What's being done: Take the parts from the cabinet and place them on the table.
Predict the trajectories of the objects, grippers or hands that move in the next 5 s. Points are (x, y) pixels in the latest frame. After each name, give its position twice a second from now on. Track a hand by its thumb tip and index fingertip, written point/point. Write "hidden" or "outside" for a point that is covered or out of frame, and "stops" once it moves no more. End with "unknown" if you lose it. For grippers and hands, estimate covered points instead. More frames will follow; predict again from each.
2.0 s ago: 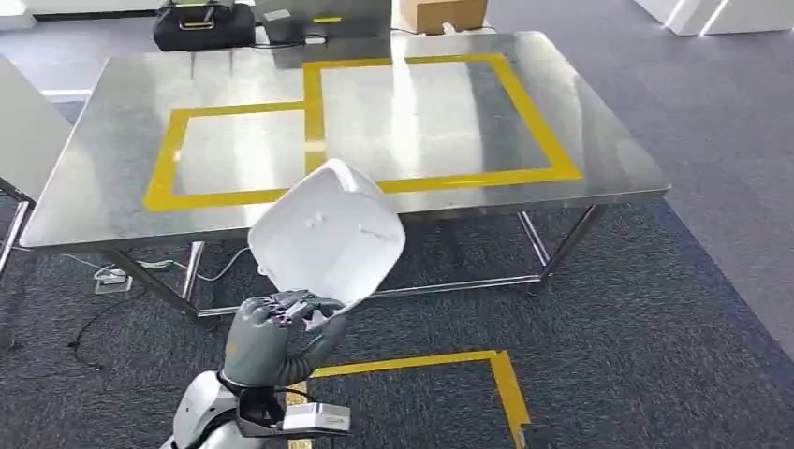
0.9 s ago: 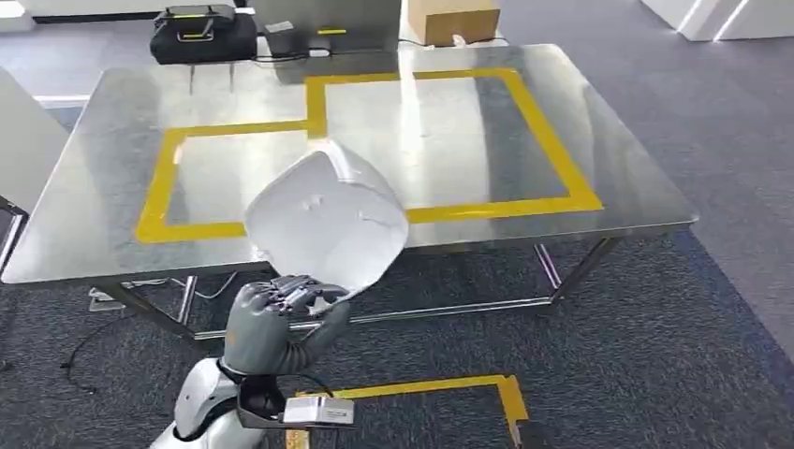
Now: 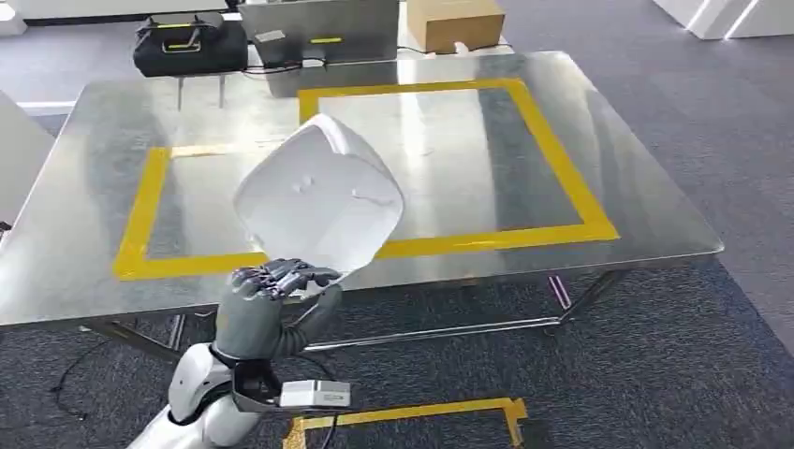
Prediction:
white plastic mirror cover: (319, 202) (341, 193) (285, 165) (189, 167) (177, 179) (183, 209) (199, 210) (210, 194) (221, 170) (232, 145) (230, 122)
left robot hand: (335, 289)/(337, 274) (336, 270)/(341, 258) (267, 222)/(273, 210) (179, 218)/(183, 205) (165, 231)/(169, 215) (171, 268)/(179, 227) (226, 293)/(209, 229) (272, 320)/(233, 235) (310, 361)/(272, 263) (328, 367)/(292, 269) (331, 368)/(294, 273)

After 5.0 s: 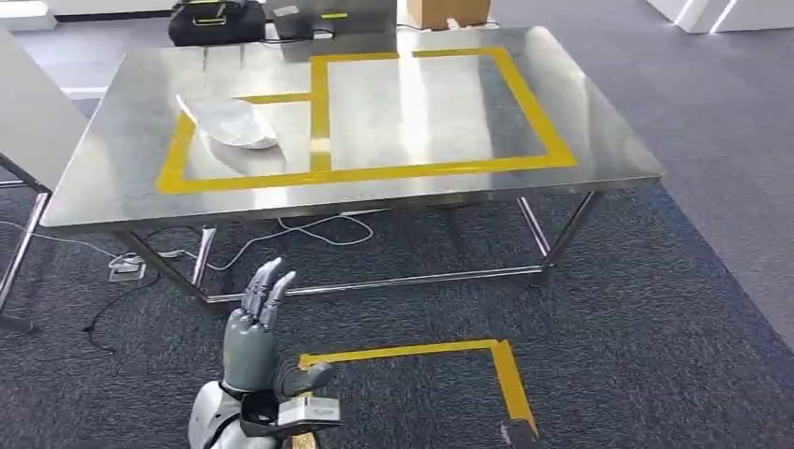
white plastic mirror cover: (230, 122) (237, 107) (244, 93) (218, 88) (124, 99) (27, 125) hidden hidden hidden hidden hidden

